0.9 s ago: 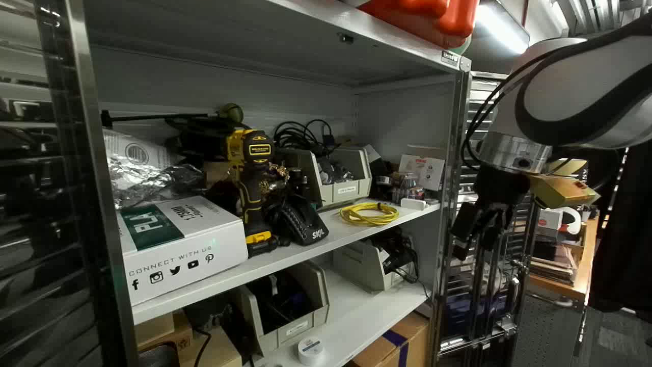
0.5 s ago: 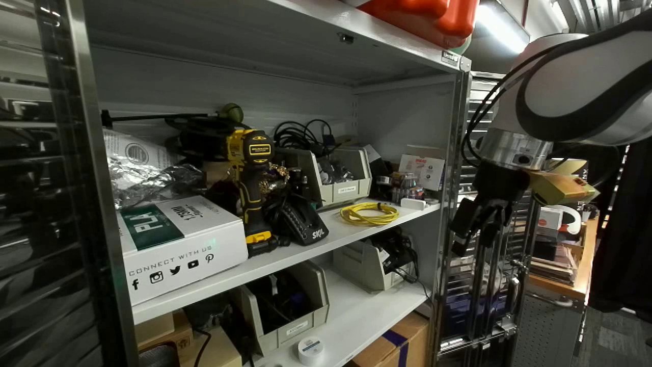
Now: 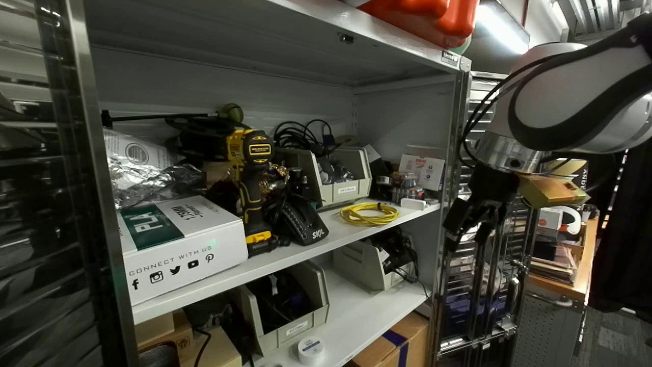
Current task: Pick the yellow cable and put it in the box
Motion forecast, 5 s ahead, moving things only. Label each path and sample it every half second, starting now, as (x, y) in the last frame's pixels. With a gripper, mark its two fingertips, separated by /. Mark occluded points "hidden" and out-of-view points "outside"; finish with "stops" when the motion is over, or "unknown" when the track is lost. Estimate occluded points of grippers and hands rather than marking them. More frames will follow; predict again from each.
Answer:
coiled yellow cable: (369, 213) (369, 213) (369, 213) (369, 213) (369, 213) (370, 214) (374, 216) (378, 212) (382, 204) (385, 196) (377, 182)
gripper: (477, 244)/(450, 251) (439, 215)/(410, 216) (407, 210)/(378, 208) (402, 206)/(373, 207) (409, 212)/(378, 214) (409, 216)/(379, 219) (400, 218)/(386, 219) (398, 216)/(393, 217) (392, 204)/(388, 205) (404, 192)/(399, 192) (403, 174)/(399, 174)

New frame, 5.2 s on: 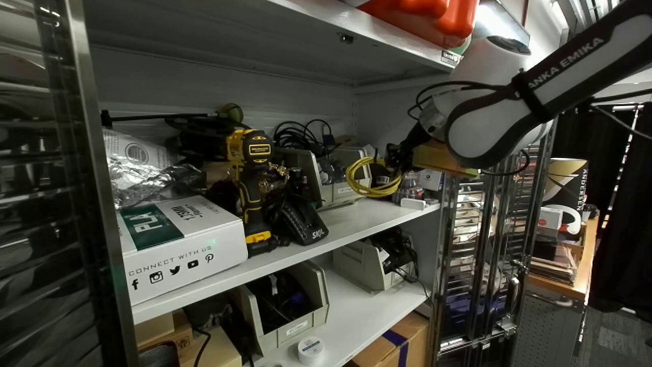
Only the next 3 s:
coiled yellow cable: (373, 176) (345, 149) (332, 141) (328, 156) (325, 166) stops
gripper: (395, 177)/(391, 176) (367, 152)/(363, 151) (354, 146)/(350, 144) (341, 165)/(334, 162) (349, 154)/(328, 146) (373, 165)/(343, 158) (437, 174)/(404, 172)

